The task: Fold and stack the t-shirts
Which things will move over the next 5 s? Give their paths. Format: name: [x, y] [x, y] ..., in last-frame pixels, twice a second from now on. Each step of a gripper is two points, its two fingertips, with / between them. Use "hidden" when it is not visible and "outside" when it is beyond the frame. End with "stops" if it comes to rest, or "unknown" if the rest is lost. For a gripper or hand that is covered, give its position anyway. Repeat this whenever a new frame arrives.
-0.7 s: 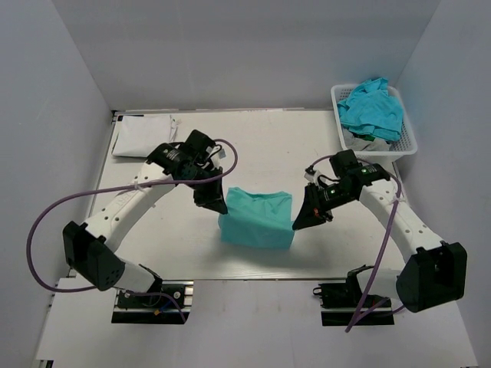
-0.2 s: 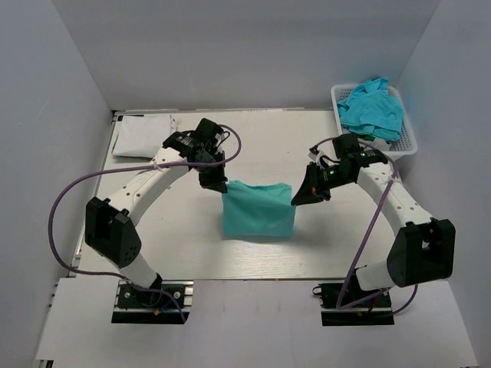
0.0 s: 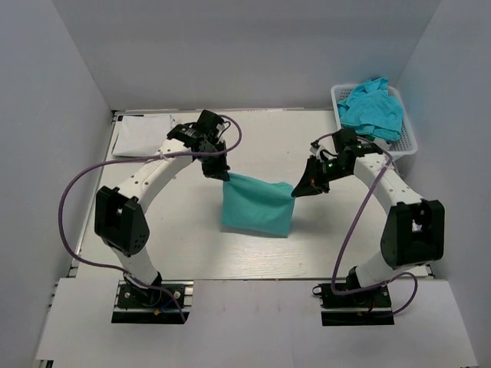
folded teal t-shirt: [258, 205] [259, 198] [258, 196] [258, 196] [258, 196] [258, 196] [258, 196] [255, 193] [244, 183] [219, 168] [184, 142]
robot's left gripper: [227, 178]/[227, 178] [234, 168]/[234, 168] [218, 160]/[240, 154] [236, 196]/[256, 188] [229, 214]/[249, 206] [217, 183]/[240, 180] [212, 197]/[235, 195] [227, 192]/[242, 190] [235, 187]/[235, 187] [200, 153]/[200, 153] [169, 122]/[169, 122]
robot's right gripper: [293, 195]/[293, 195] [294, 183]/[294, 183] [290, 162]/[306, 170] [277, 185]/[290, 193] [276, 199]/[288, 208] [285, 178]/[301, 183] [300, 180]/[319, 185] [304, 185]/[325, 190] [308, 192]/[329, 198] [311, 192]/[332, 199] [313, 183]/[334, 192]

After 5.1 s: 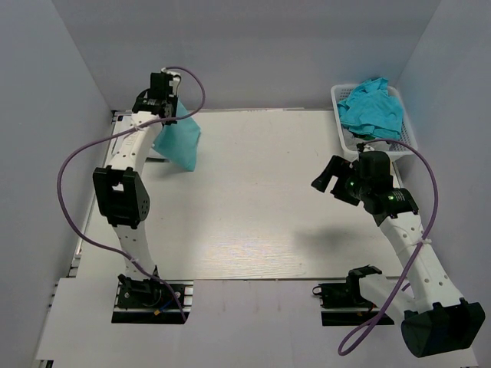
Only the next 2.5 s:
folded teal t-shirt: [179, 138] [164, 121] [156, 123] [148, 129] [141, 133] [141, 133]
robot's left gripper: [164, 118]/[164, 118] [146, 102]/[146, 102] [132, 108]/[132, 108] [119, 120]/[119, 120] [99, 126]/[123, 122] [141, 125]/[165, 118]
robot's right gripper: [313, 182]/[334, 191] [315, 175]/[336, 185] [311, 175]/[331, 185] [305, 169]/[325, 179] [300, 168]/[318, 177] [301, 181]/[320, 188]

